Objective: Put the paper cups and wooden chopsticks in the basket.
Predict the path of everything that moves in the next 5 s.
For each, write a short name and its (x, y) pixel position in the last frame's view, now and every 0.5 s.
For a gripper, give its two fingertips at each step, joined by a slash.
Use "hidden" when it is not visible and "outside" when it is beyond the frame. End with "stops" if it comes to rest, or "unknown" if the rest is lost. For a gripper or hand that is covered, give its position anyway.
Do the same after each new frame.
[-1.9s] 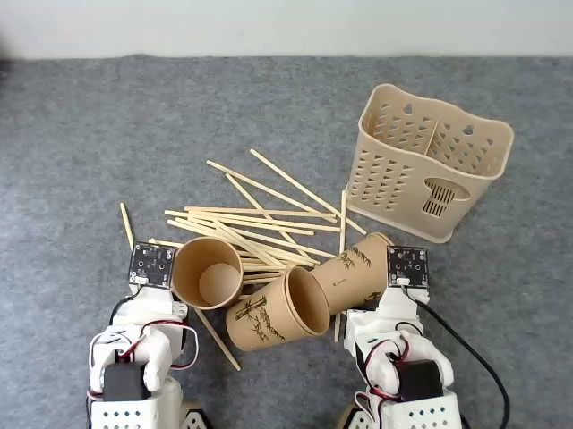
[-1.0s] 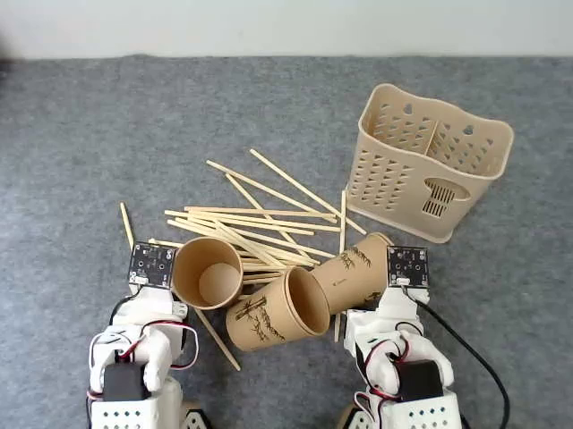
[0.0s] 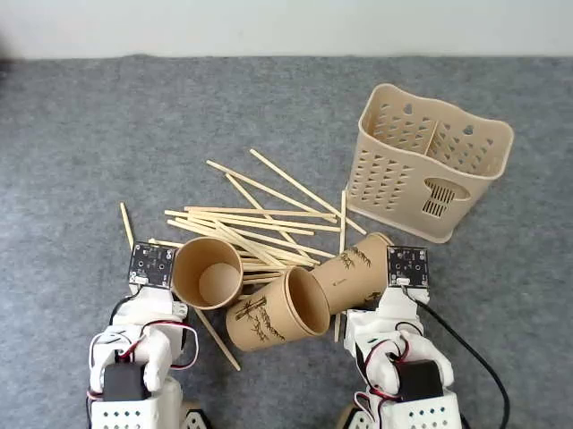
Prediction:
brown paper cup: (278, 309) (278, 309) (278, 309) (275, 307) (277, 329) (282, 368) (285, 403) (281, 422) stops
brown paper cup: (355, 275) (355, 275) (355, 275) (354, 269) (361, 287) (375, 323) (387, 352) (388, 354) (386, 352) (381, 352) (377, 352)
left gripper: (152, 284)/(161, 285) (154, 284)/(164, 285) (141, 271)/(155, 270) (136, 266)/(171, 263) (126, 265)/(171, 257) (109, 264)/(155, 250) (95, 263)/(142, 244) stops
right gripper: (387, 288)/(396, 288) (387, 288)/(396, 288) (376, 288)/(386, 288) (369, 284)/(383, 282) (368, 283)/(391, 274) (369, 285)/(404, 265) (379, 289)/(422, 263) (412, 308)/(451, 288) (410, 330)/(444, 309) stops

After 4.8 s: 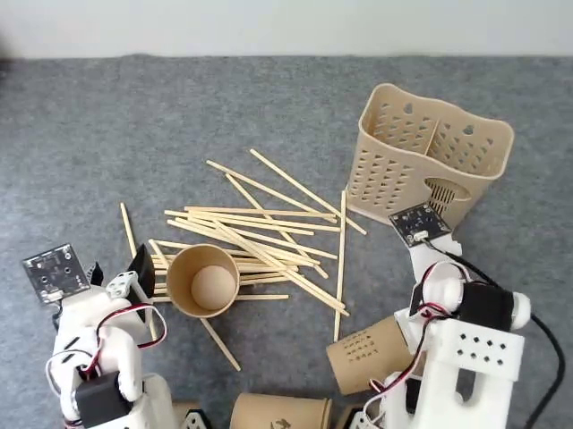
brown paper cup: (281, 422) (281, 422) (281, 422) (281, 422) (281, 422) (281, 422) (280, 422) (270, 422) (253, 410) (247, 398) (243, 391)
brown paper cup: (377, 352) (377, 352) (377, 351) (372, 351) (373, 352) (374, 353) (372, 355) (353, 356) (323, 354) (309, 351) (300, 346)
right gripper: (408, 328)/(443, 309) (409, 329)/(442, 310) (409, 330)/(441, 310) (403, 333)/(432, 309) (403, 326)/(432, 300) (409, 321)/(437, 294) (424, 329)/(451, 303) (392, 350)/(414, 321) (357, 353)/(366, 319) (330, 350)/(337, 312) (305, 339)/(311, 294)

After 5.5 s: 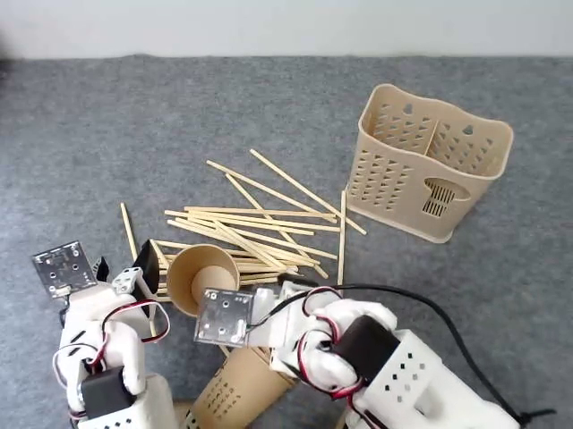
brown paper cup: (204, 281) (204, 281) (204, 281) (204, 281) (204, 281) (202, 281) (194, 279) (189, 275) (190, 274) (199, 284) (208, 294)
brown paper cup: (241, 390) (238, 387) (247, 398) (229, 390) (232, 391) (238, 395) (252, 414) (256, 425) stops
brown paper cup: (295, 344) (291, 337) (285, 345) (260, 330) (232, 310) (207, 292) (190, 277) (186, 272) (186, 272) (197, 285) (207, 297)
wooden chopstick: (195, 305) (195, 305) (195, 305) (195, 305) (195, 305) (194, 305) (191, 308) (188, 310) stops
wooden chopstick: (139, 273) (139, 273) (139, 273) (139, 273) (139, 273) (139, 273) (139, 273) (139, 273) (137, 272) (131, 270) (124, 268)
left gripper: (102, 256)/(149, 240) (102, 256)/(149, 240) (102, 256)/(149, 240) (97, 256)/(144, 239) (84, 256)/(130, 236) (73, 256)/(118, 233) stops
right gripper: (281, 328)/(286, 274) (271, 310)/(275, 256) (285, 318)/(287, 302) (276, 305)/(280, 296) (252, 286)/(257, 278) (230, 268)/(235, 260) (216, 256)/(221, 249) (212, 251)/(217, 244) (211, 249)/(217, 241) (213, 254)/(221, 242) (215, 258)/(225, 243)

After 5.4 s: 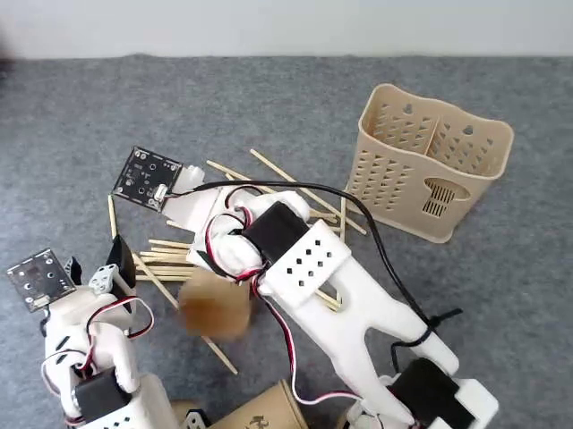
brown paper cup: (216, 301) (249, 323) (250, 323) (251, 323) (251, 321) (252, 310) (269, 292) (316, 280) (360, 282) (376, 278) (380, 275)
brown paper cup: (215, 307) (247, 331) (248, 331) (249, 331) (249, 328) (250, 315) (267, 293) (315, 279) (360, 281) (377, 275) (381, 272)
wooden chopstick: (184, 313) (173, 328) stops
right gripper: (217, 262)/(228, 243) (233, 277)/(245, 253) (242, 310)/(252, 286) (249, 342)/(254, 319) (251, 357)/(253, 338) (264, 316)/(267, 304) (288, 275)/(293, 268) (338, 260)/(344, 253) (383, 265)/(389, 257) (396, 262)/(410, 250) (371, 288)/(392, 267)

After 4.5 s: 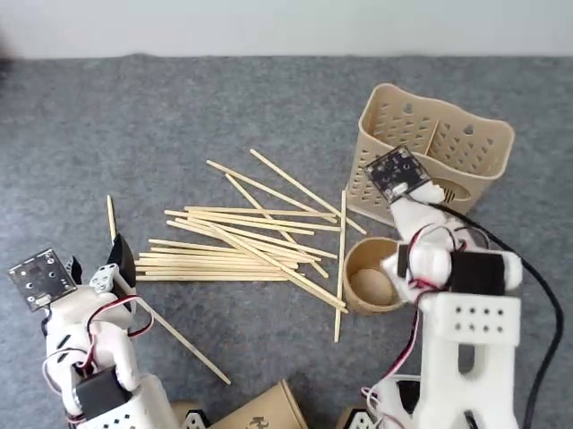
brown paper cup: (256, 425) (256, 425) (256, 425) (256, 425) (256, 425) (256, 425) (256, 425) (256, 425) (258, 425) (267, 404) (295, 345)
right gripper: (396, 262)/(410, 250) (371, 288)/(392, 267) (346, 329)/(364, 306) (346, 310)/(372, 295) (315, 340)/(341, 326) (296, 365)/(321, 352) (292, 383)/(315, 368) (289, 399)/(308, 384) (292, 407)/(300, 400) (301, 380)/(308, 375) (319, 321)/(327, 317)

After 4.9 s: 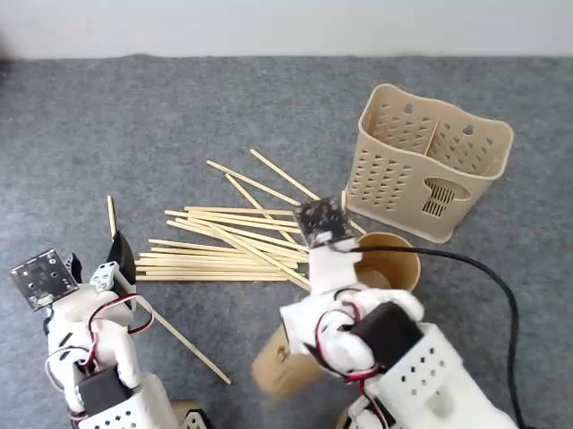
brown paper cup: (296, 353) (289, 314) (278, 320) (274, 317) (267, 313) (270, 302) (315, 262) (363, 235) (385, 246) (383, 263) (382, 264)
right gripper: (320, 326)/(328, 323) (315, 299)/(323, 296) (306, 309)/(313, 305) (301, 306)/(309, 302) (294, 302)/(302, 298) (298, 292)/(307, 288) (349, 254)/(359, 251) (397, 229)/(407, 227) (417, 244)/(427, 243) (410, 258)/(427, 255) (406, 259)/(430, 254)

